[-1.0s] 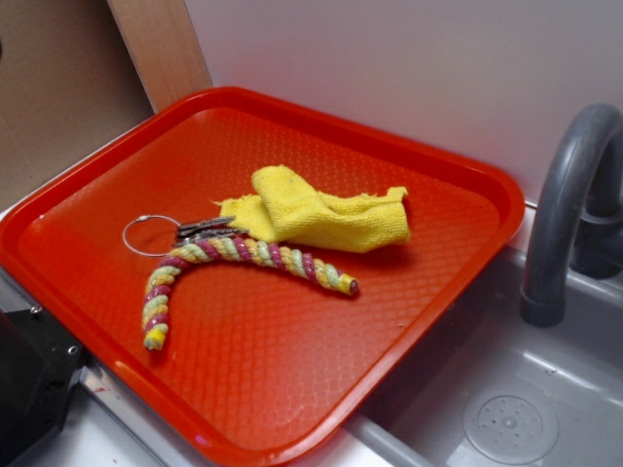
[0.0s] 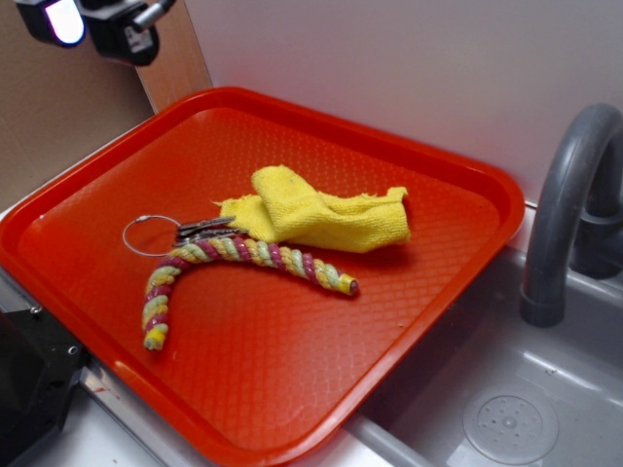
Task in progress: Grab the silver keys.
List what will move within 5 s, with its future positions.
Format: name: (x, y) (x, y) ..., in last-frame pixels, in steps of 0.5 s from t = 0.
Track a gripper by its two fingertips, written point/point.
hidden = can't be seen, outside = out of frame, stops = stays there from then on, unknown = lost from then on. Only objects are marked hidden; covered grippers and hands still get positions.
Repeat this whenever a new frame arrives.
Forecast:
silver keys on wire ring: (191, 233) (191, 233) (191, 233) (191, 233) (195, 233) (172, 240) stops
yellow cloth: (315, 214) (315, 214) (315, 214) (315, 214) (315, 215) (306, 218) (301, 219) stops
robot's right gripper: (76, 42)/(132, 56) (23, 60)/(95, 44) (40, 125)/(105, 106) (79, 190)/(140, 180) (129, 225)/(188, 226) (147, 228)/(184, 231) (138, 232)/(171, 235) (115, 158)/(131, 158) (48, 35)/(74, 28) (36, 104)/(102, 85) (89, 152)/(160, 142)

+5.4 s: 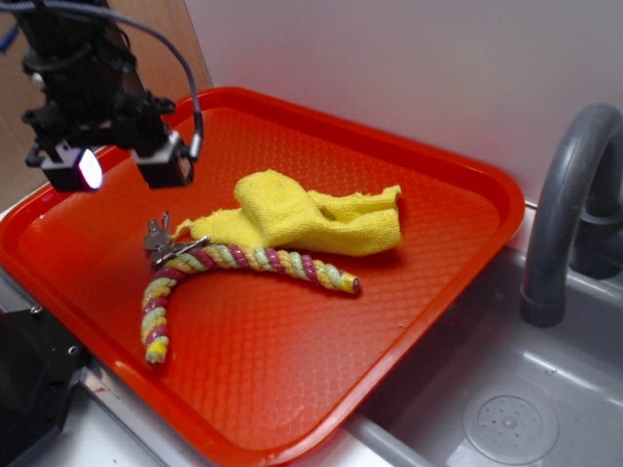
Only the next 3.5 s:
silver keys on wire ring: (169, 242) (169, 242) (172, 244) (166, 246) (169, 243) (176, 239) (143, 165) (90, 43)
yellow cloth: (301, 219) (301, 219) (302, 219) (303, 219) (308, 220) (314, 221) (302, 220) (189, 171)
robot's right gripper: (98, 181)/(170, 176) (124, 213)/(193, 211) (138, 234)/(198, 237) (177, 230)/(202, 233) (183, 227)/(202, 229) (200, 219)/(219, 221) (147, 141)/(165, 141) outside

